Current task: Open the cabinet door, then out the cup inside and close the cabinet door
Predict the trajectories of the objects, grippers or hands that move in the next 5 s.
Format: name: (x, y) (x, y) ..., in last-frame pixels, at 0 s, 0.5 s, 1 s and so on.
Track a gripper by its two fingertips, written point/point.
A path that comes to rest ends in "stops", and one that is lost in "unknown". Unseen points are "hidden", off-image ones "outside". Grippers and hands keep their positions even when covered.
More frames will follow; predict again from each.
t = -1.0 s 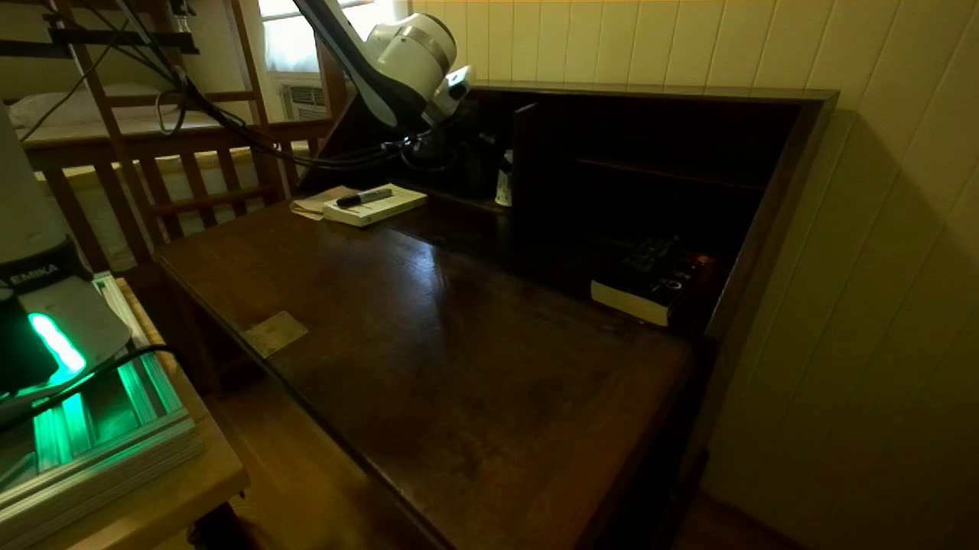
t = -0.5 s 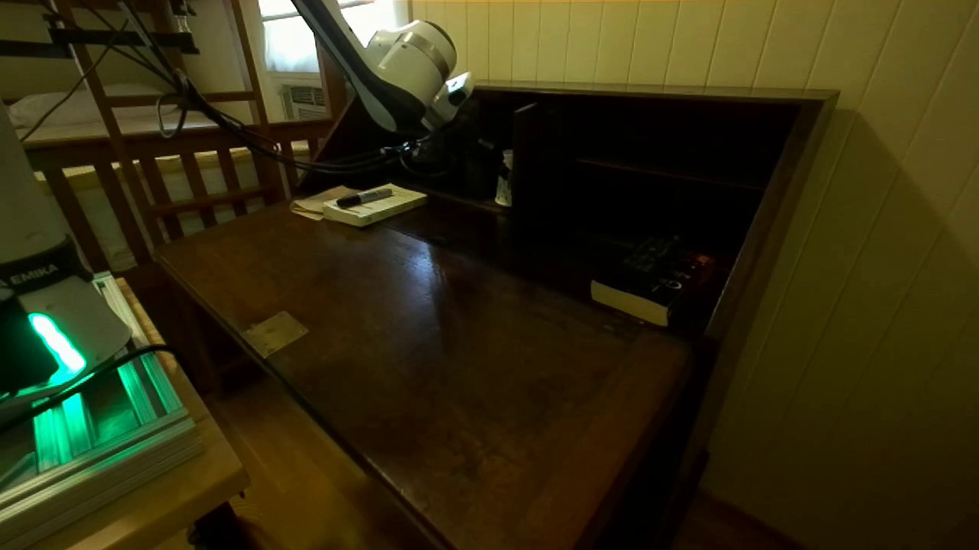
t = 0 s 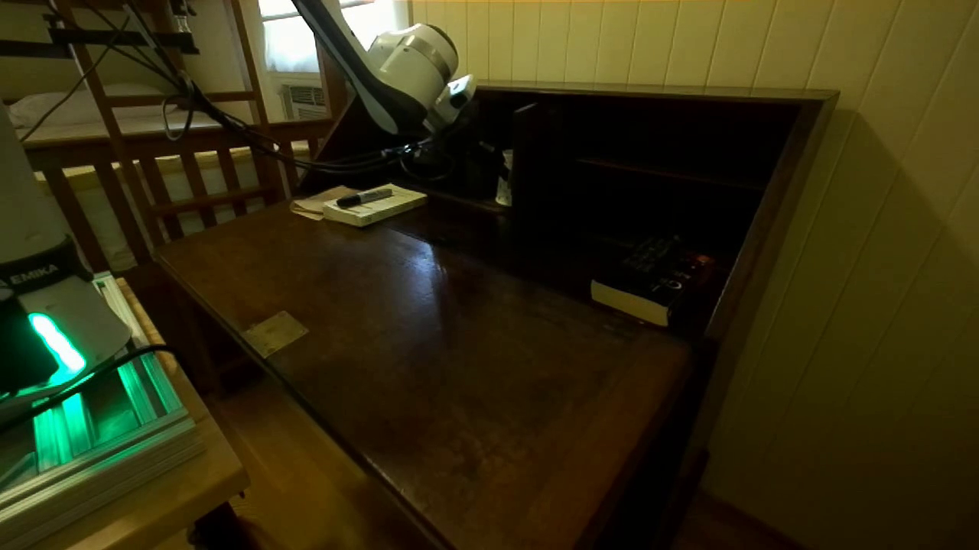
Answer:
gripper: (509, 177)/(509, 177) (511, 178)/(511, 178) (507, 178)/(507, 178) (493, 169)/(489, 170) (471, 160)/(462, 163) (473, 135)/(453, 140) (477, 126)/(451, 128) (502, 109)/(468, 116) (506, 107)/(471, 115) (512, 102)/(475, 111) (525, 106)/(484, 112)

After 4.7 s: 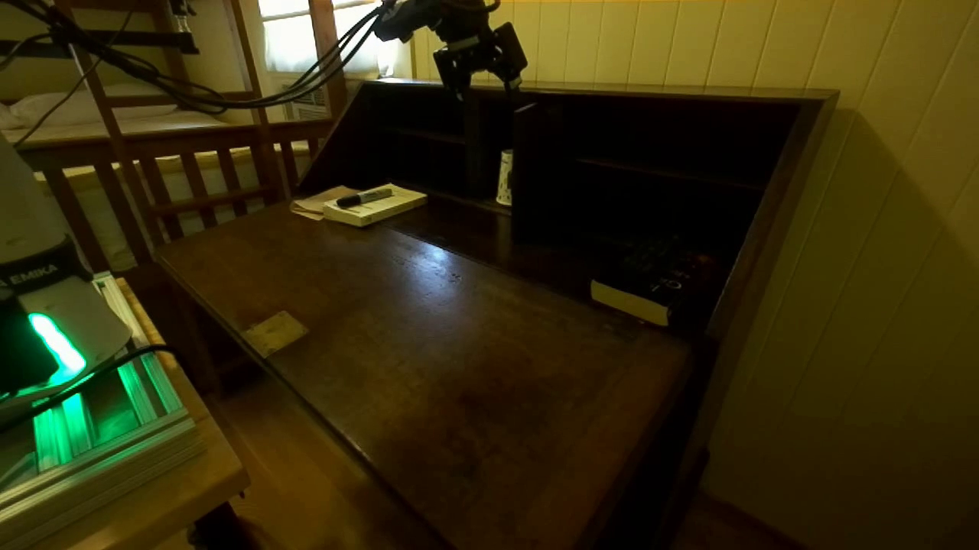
dark wooden cabinet door: (526, 170) (526, 170) (524, 170) (513, 167) (502, 162) stops
gripper: (517, 105)/(478, 113) (530, 106)/(489, 110) (528, 115)/(487, 115) (512, 111)/(472, 110) (491, 111)/(451, 111) (486, 115)/(447, 113) (491, 123)/(454, 121) (492, 124)/(457, 121) (493, 139)/(456, 136) (491, 129)/(451, 129) (484, 115)/(442, 122)

